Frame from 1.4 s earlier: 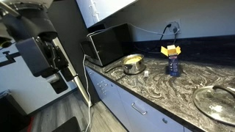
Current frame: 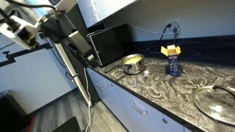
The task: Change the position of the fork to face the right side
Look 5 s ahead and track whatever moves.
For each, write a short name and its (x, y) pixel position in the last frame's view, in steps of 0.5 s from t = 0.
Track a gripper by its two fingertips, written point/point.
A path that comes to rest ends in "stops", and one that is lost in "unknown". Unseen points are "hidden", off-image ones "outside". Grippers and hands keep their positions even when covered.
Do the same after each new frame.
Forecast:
silver fork: (145, 81) (145, 81) (145, 81) (145, 81) (145, 81) (145, 81) (145, 81) (145, 81) (147, 81) (153, 80) (159, 79)
gripper: (97, 65)/(88, 66) (116, 65)/(103, 68) (121, 65)/(107, 68) (126, 67)/(113, 67) (137, 68)/(124, 68) (149, 71)/(135, 71) (155, 76)/(141, 76) (154, 79)/(144, 78) (153, 78)/(149, 78) (158, 76)/(154, 75) (173, 80)/(169, 78)

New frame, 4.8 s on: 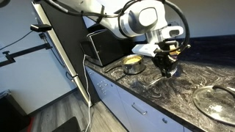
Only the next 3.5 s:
silver fork: (160, 78) (159, 79) (157, 80) (157, 81) (161, 85) (164, 87) stops
gripper: (168, 76)/(164, 75) (169, 82)/(166, 80) (161, 86)/(161, 82) (165, 84)/(166, 80) (166, 86)/(168, 82) (165, 86)/(168, 76) (160, 74)/(158, 63) (151, 59)/(142, 52)

